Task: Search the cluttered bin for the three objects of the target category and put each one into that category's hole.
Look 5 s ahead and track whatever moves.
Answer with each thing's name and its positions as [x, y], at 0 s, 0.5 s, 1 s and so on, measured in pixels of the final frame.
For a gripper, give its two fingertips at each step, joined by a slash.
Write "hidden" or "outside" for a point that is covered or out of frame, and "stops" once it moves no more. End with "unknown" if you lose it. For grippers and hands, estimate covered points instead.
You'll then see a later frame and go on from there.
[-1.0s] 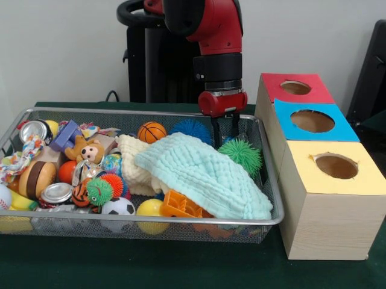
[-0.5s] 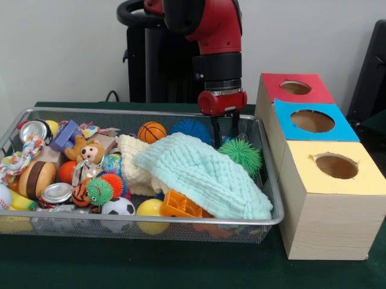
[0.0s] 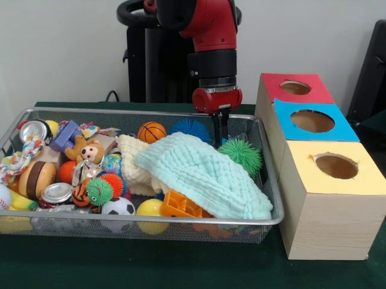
clear plastic bottle with blue label: [224, 146] [224, 144] [225, 137] [232, 119] [244, 105] [254, 100] [258, 90] [264, 77] [270, 65] [270, 63] [280, 73]
gripper: [221, 141]/[219, 141] [219, 142]/[219, 142] [224, 133]/[224, 133] [228, 104]/[228, 104] [247, 90]/[247, 90] [262, 89]/[262, 89] [270, 79]/[270, 79] [265, 59]/[265, 59] [265, 44]/[265, 44] [270, 41]/[270, 41] [281, 53]/[281, 53]

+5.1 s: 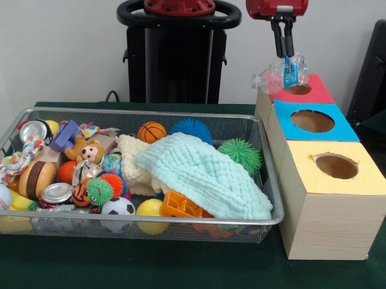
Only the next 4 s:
clear plastic bottle with blue label: [282, 75] [290, 79] [294, 82] stops
gripper: [281, 53]/[281, 53] [291, 59]/[291, 59] [303, 56]/[303, 56] [318, 51]/[318, 51] [312, 53]/[312, 53] [262, 65]/[262, 65] [243, 71]/[243, 71] [237, 45]/[237, 45] [235, 22]/[235, 22]

